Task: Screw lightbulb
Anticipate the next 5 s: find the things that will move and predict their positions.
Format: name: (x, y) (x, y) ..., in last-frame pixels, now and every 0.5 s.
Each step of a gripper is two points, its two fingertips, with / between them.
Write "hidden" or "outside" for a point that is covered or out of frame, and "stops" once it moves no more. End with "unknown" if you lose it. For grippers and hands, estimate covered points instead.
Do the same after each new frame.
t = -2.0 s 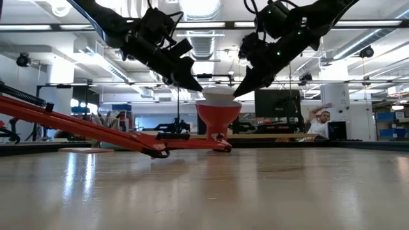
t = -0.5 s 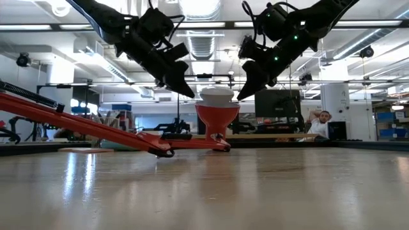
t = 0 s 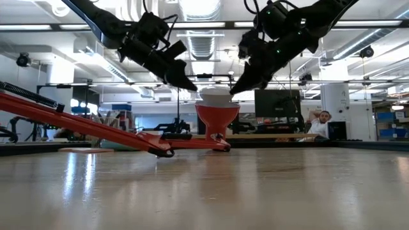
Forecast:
right gripper: (229, 93)/(232, 95) (232, 95)/(235, 97) (232, 96)/(234, 97) (231, 96)/(233, 98) (234, 98)/(236, 100) (229, 99)/(231, 102) (236, 100)/(239, 101) (232, 96)/(235, 98) (240, 100)/(243, 101) (229, 91)/(232, 93) (231, 91)/(234, 93)

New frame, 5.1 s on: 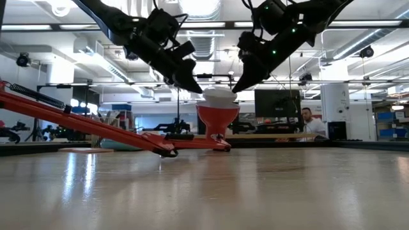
right gripper: (231, 91)/(234, 93) (232, 94)/(235, 96) (229, 100)/(232, 103) (238, 99)/(241, 101) (232, 96)/(235, 98) stops

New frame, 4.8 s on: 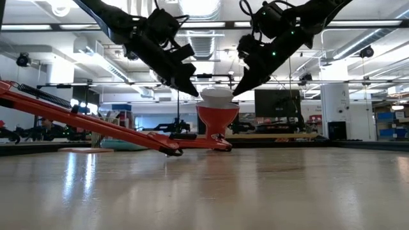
white light bulb: (217, 105) (218, 105) (219, 105) (217, 105) (216, 105) (215, 105) (214, 105) (214, 105) (213, 105) (209, 106) (205, 106)
red desk lamp: (125, 123) (126, 123) (127, 123) (126, 123) (125, 123) (125, 123) (125, 123) (125, 123) (125, 123) (121, 124) (116, 124)
left gripper: (199, 95)/(196, 96) (201, 94)/(199, 96) (198, 95)/(196, 96) (200, 98)/(197, 99) (200, 99)/(198, 101) (199, 98)/(196, 100) (198, 97)/(195, 99) (196, 100)/(193, 101) (194, 103)/(192, 105) stops
right gripper: (232, 94)/(235, 96) (235, 96)/(237, 97) (236, 98)/(239, 100) (236, 96)/(238, 98) (235, 95)/(237, 97) (234, 96)/(236, 98) (232, 97)/(235, 99) (231, 97)/(233, 99) (229, 96)/(231, 98) (223, 101)/(226, 103) (217, 107)/(221, 109)

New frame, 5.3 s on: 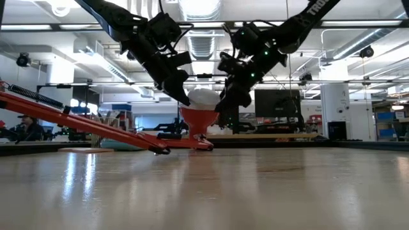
white light bulb: (203, 107) (204, 92) (205, 77) (207, 60) (208, 42) (219, 24) (267, 64) (316, 101) (326, 118) (323, 129) (310, 133)
left gripper: (190, 105)/(188, 106) (195, 95)/(192, 96) (199, 84)/(196, 86) (203, 74)/(201, 75) (208, 64)/(205, 65) (205, 48)/(203, 50) (180, 48)/(177, 51) (169, 58)/(166, 61) (164, 56)/(160, 59) (158, 53)/(155, 56) (152, 60)/(149, 64)
right gripper: (214, 110)/(218, 112) (211, 96)/(215, 97) (208, 81)/(212, 82) (204, 63)/(209, 64) (198, 45)/(205, 47) (212, 33)/(219, 34) (261, 74)/(273, 74) (311, 113)/(329, 107) (322, 131)/(343, 125) (319, 135)/(342, 132) (302, 108)/(320, 108)

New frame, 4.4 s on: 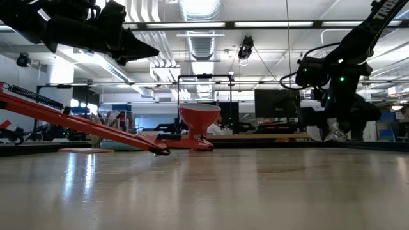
white light bulb: (326, 128) (312, 132) (301, 135) (297, 134) (297, 134) (298, 134) (298, 134) (299, 134) (300, 133) (312, 133) (335, 132)
red desk lamp: (113, 125) (113, 125) (113, 125) (113, 125) (113, 125) (113, 125) (113, 125) (121, 108) (154, 81) (194, 81) (210, 82)
left gripper: (160, 52)/(157, 55) (153, 59)/(150, 62) (154, 65)/(151, 68) (164, 86)/(160, 91) (178, 123)/(167, 127) (194, 138)/(178, 142) (197, 141)/(187, 151) (209, 111)/(202, 118) (232, 38)/(225, 42) (249, 1)/(242, 3) (256, 2)/(250, 1)
right gripper: (323, 141)/(346, 137) (305, 114)/(324, 113) (294, 100)/(310, 103) (291, 107)/(306, 112) (291, 115)/(308, 117) (298, 118)/(314, 119) (297, 119)/(313, 119) (290, 101)/(304, 102) (277, 61)/(287, 66) (273, 38)/(280, 39) (275, 24)/(280, 15)

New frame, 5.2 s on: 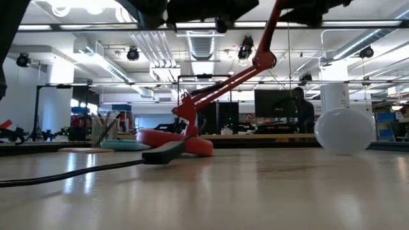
white light bulb: (344, 132) (362, 131) (376, 131) (373, 131) (355, 131) (327, 132) (309, 133) (302, 133) (302, 133) (307, 133) (322, 132)
red desk lamp: (216, 82) (210, 81) (206, 80) (206, 80) (216, 81) (223, 82) stops
left gripper: (259, 3)/(253, 0) (212, 34)/(208, 39) (171, 72)/(168, 81) (155, 125)/(152, 131) (169, 139)/(165, 141) (178, 139)/(174, 141) stops
right gripper: (276, 19)/(280, 5) (259, 9)/(264, 2) (245, 0)/(251, 0) (246, 1)/(250, 0) (247, 6)/(247, 0) (251, 3)/(255, 0) (251, 0)/(257, 0) (245, 0)/(252, 0) (252, 0)/(259, 0) stops

